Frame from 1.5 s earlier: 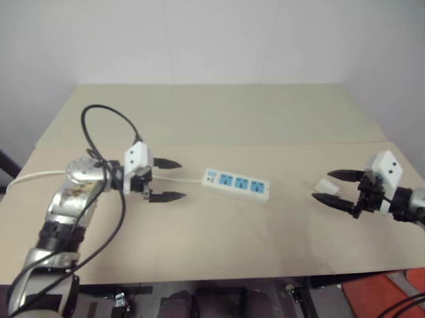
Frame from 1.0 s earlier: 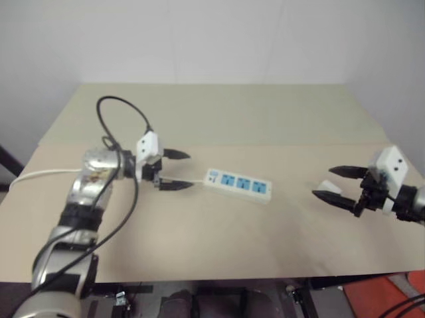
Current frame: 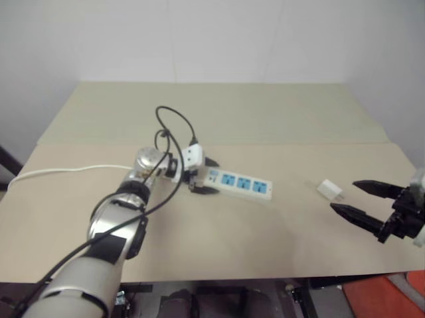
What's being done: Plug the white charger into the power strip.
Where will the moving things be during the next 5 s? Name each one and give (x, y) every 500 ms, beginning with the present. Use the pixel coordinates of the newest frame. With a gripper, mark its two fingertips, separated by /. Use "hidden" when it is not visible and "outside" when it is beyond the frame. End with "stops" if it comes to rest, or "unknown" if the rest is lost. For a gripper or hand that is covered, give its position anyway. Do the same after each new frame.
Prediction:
white power strip with blue sockets: (237, 185) (239, 183) (242, 182) (234, 190) (234, 195) stops
left gripper: (220, 166)/(220, 191) (217, 169)/(218, 192) (214, 172)/(217, 193) (205, 176)/(207, 200) (207, 182)/(211, 207) (210, 180)/(214, 206) (214, 183)/(218, 209) stops
right gripper: (352, 183)/(329, 205) (355, 179)/(331, 200) (359, 175)/(333, 196) (340, 169)/(318, 189) (335, 166)/(314, 186) (339, 164)/(317, 184) (343, 161)/(321, 180) (343, 160)/(321, 180) (342, 161)/(321, 180) (344, 169)/(325, 187) (358, 172)/(339, 189)

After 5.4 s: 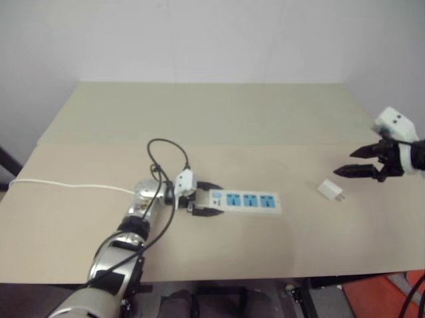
white power strip with blue sockets: (245, 202) (252, 202) (254, 200) (254, 200) (254, 200) (251, 197) (245, 195) (240, 194) (240, 199) stops
white charger: (329, 189) (329, 189) (329, 189) (328, 189) (326, 188) (319, 179) (286, 168) (249, 164) (230, 177) (224, 186) (223, 187)
left gripper: (222, 188)/(224, 212) (230, 189)/(231, 212) (232, 188)/(233, 211) (232, 188)/(234, 211) (232, 188)/(235, 211) (229, 186)/(232, 209) (222, 185)/(226, 208) (218, 185)/(223, 208) (218, 189)/(222, 212) stops
right gripper: (349, 156)/(333, 172) (333, 168)/(321, 178) (325, 179)/(315, 187) (323, 180)/(311, 192) (320, 180)/(311, 190) (312, 169)/(303, 180) (281, 157)/(273, 166) (246, 152)/(240, 161) (227, 165)/(221, 176) (220, 176)/(216, 187) (219, 178)/(215, 189)

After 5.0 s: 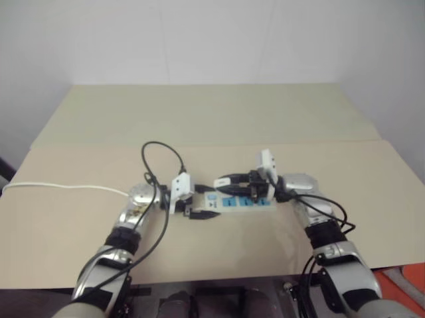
white charger: (223, 187) (227, 190) (232, 191) stops
right gripper: (219, 178)/(215, 189) (222, 181)/(219, 192) (229, 182)/(226, 193) (229, 183)/(225, 195) (226, 183)/(223, 195) (227, 183)/(224, 196) (226, 183)/(223, 196) (226, 183)/(222, 195) (227, 182)/(224, 196) (228, 181)/(226, 199) (233, 177)/(231, 199)

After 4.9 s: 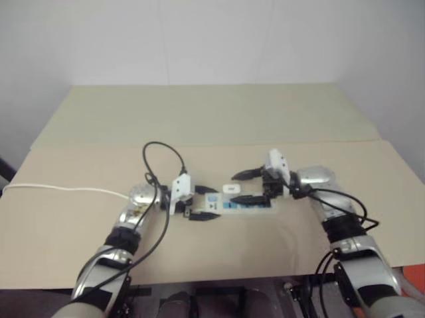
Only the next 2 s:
left gripper: (218, 191)/(221, 215) (218, 189)/(221, 215) (209, 180)/(212, 208) (193, 167)/(196, 197) (185, 166)/(189, 196)
right gripper: (231, 178)/(229, 200) (240, 173)/(237, 195) (256, 168)/(252, 190) (277, 164)/(272, 185) (294, 164)/(287, 185)

